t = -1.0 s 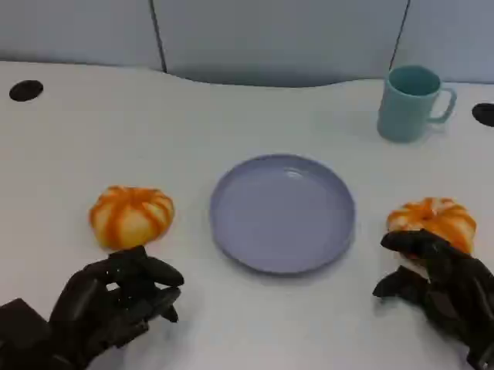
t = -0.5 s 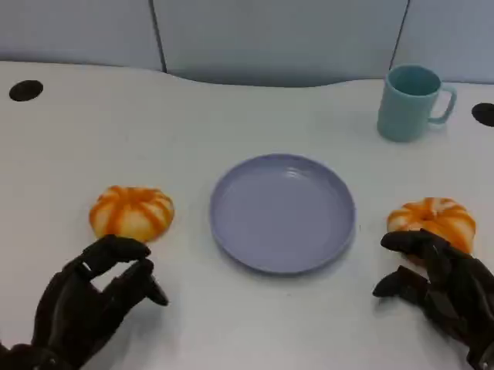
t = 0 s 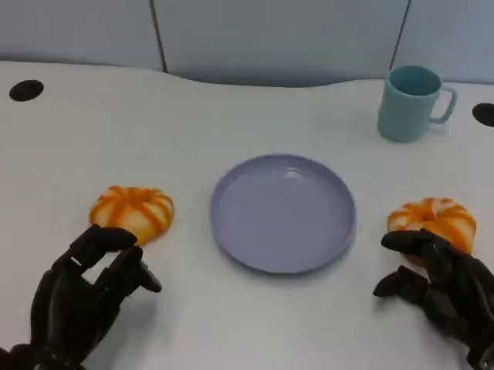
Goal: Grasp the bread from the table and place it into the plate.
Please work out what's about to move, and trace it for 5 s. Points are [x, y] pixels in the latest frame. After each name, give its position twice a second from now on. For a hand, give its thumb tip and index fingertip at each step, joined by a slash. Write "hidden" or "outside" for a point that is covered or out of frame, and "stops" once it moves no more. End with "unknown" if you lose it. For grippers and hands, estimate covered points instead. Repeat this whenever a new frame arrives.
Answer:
orange striped round bread: [132, 217] [132, 217] [132, 217] [132, 217] [132, 217] [132, 217] [132, 217] [132, 218] [128, 216] [131, 203] [166, 174]
left robot hand: [158, 289]/[134, 240] [170, 277]/[168, 230] [154, 260]/[163, 200] [138, 243]/[158, 170] [132, 233]/[154, 157] [142, 233]/[152, 170] [146, 244]/[153, 187] [142, 250]/[151, 198] [138, 242]/[147, 202] [140, 229]/[145, 193] [176, 204]/[179, 164]
right robot hand: [376, 292]/[384, 241] [375, 291]/[383, 240] [375, 292]/[383, 240] [374, 292]/[382, 240] [375, 293]/[383, 241] [377, 295]/[385, 243] [381, 302]/[389, 248] [388, 311]/[399, 256] [390, 313]/[400, 257] [380, 306]/[390, 251] [379, 297]/[390, 244]

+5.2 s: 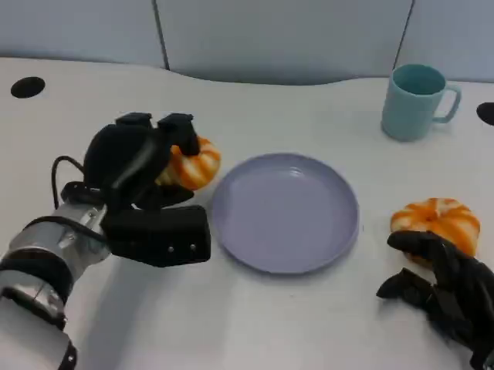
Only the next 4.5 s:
orange striped round bread: [181, 163] [261, 172] [285, 192] [281, 222] [276, 236] [275, 235] stops
left robot hand: [190, 194]/[193, 152] [256, 203]/[273, 161] [275, 216]/[300, 181] [272, 214]/[312, 176] [259, 215]/[290, 171] [241, 221]/[246, 175] [223, 228]/[201, 180] [203, 257]/[172, 211] [181, 302]/[154, 258] [181, 299]/[158, 255]

